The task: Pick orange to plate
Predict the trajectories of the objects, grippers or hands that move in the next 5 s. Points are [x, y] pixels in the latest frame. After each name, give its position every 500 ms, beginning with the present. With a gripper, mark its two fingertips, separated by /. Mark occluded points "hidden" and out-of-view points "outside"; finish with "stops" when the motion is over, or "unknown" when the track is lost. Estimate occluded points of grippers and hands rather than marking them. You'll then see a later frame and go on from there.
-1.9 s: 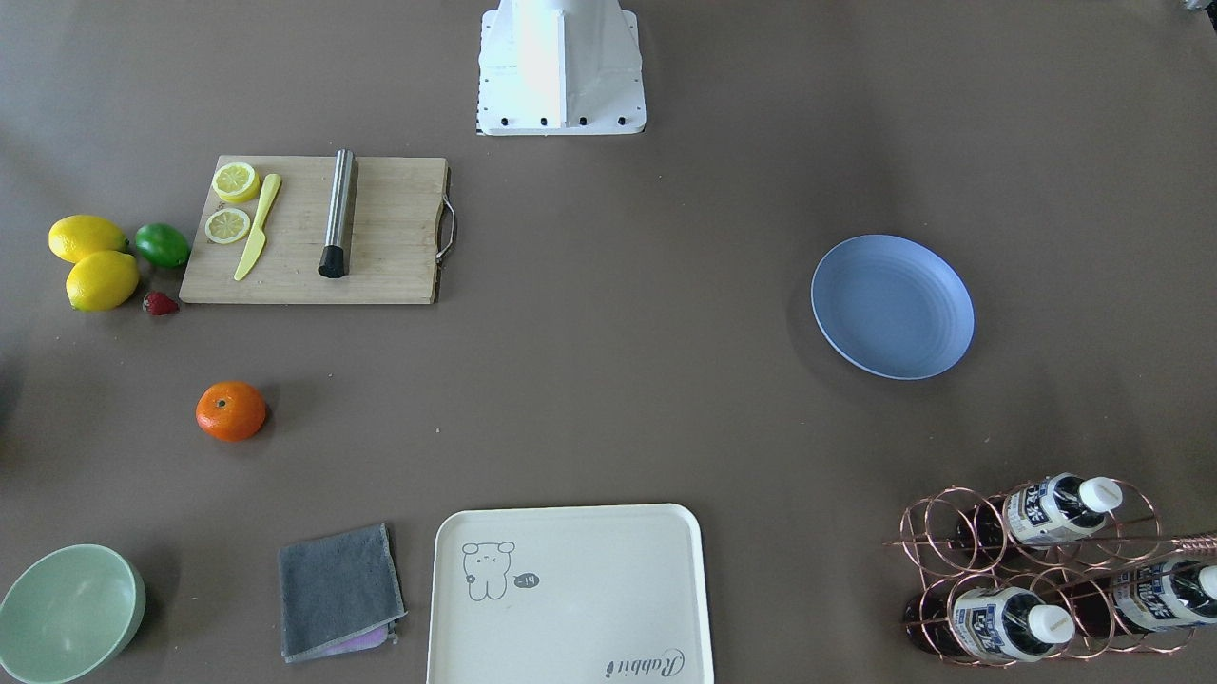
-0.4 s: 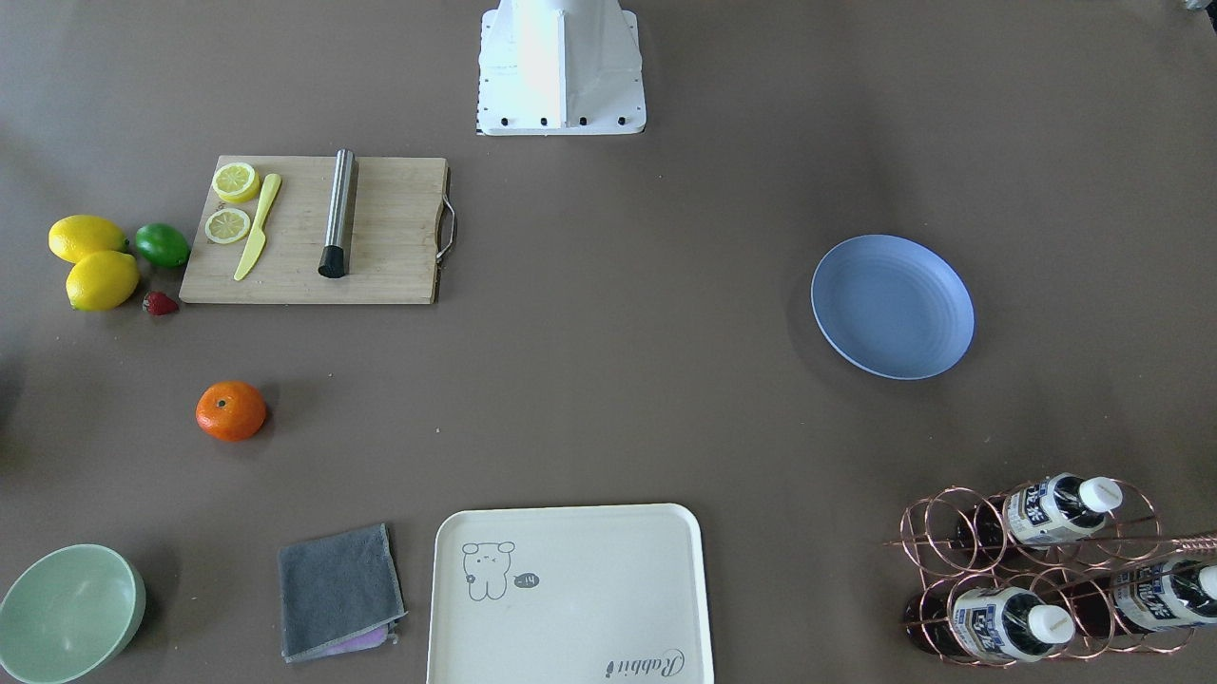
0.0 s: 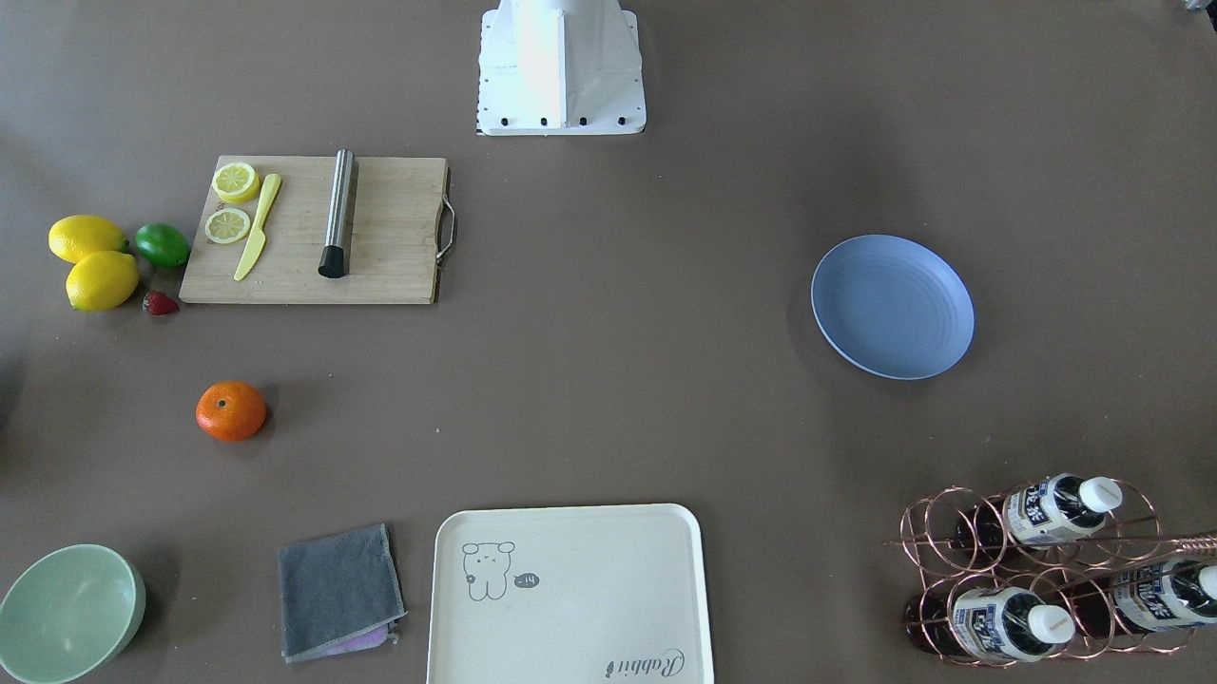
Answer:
blue plate: [892, 308] [892, 308] [892, 308] [892, 308] [892, 308] [892, 308] [801, 320] [688, 335] [576, 350] [569, 354] [569, 357]
right gripper: outside outside [1152, 264]/[1215, 279] [1101, 276]/[1158, 289] [1028, 292]/[1075, 304] [955, 309]/[993, 318] [859, 320]/[888, 328] [758, 331]/[779, 335] [657, 341]/[669, 343] [793, 328]/[827, 336] [946, 314]/[1005, 327]

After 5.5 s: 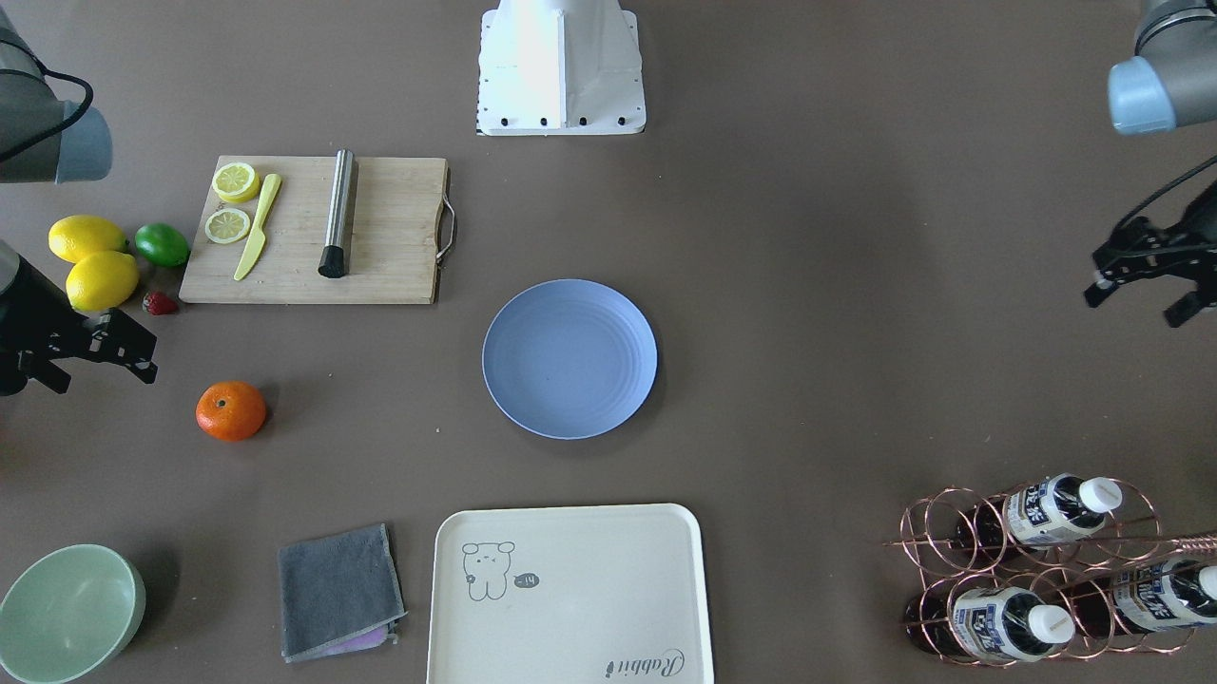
orange: [230, 410] [230, 410] [230, 410] [230, 410] [281, 401] [375, 385] [468, 369] [535, 355] [563, 348] stops
left gripper: [148, 374]/[59, 384] [197, 388]/[115, 398] [246, 402]/[171, 412] [266, 408]/[195, 417] [319, 400]/[251, 408] [409, 385]/[345, 391] [500, 370]/[440, 373] [565, 359]/[506, 359] [590, 361]/[530, 358] [588, 371]/[525, 368] [530, 387]/[458, 386]

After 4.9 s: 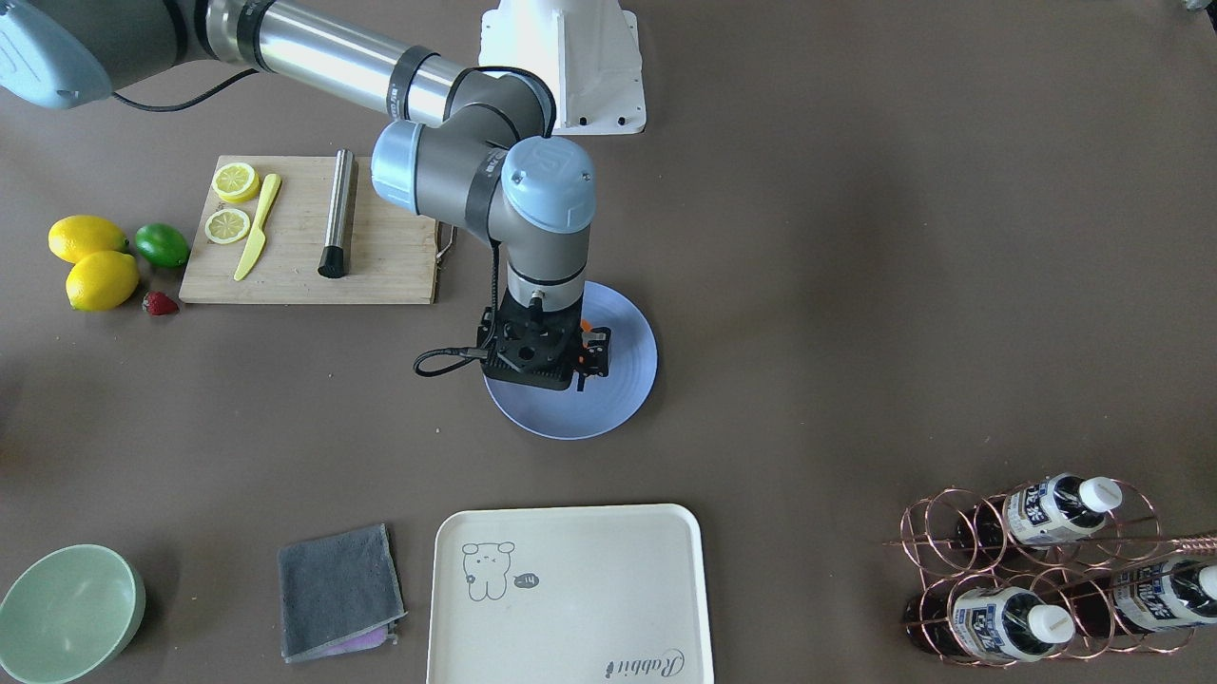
left gripper: [586, 380]/[521, 376] [308, 413]/[209, 426] outside outside outside outside outside outside outside outside outside

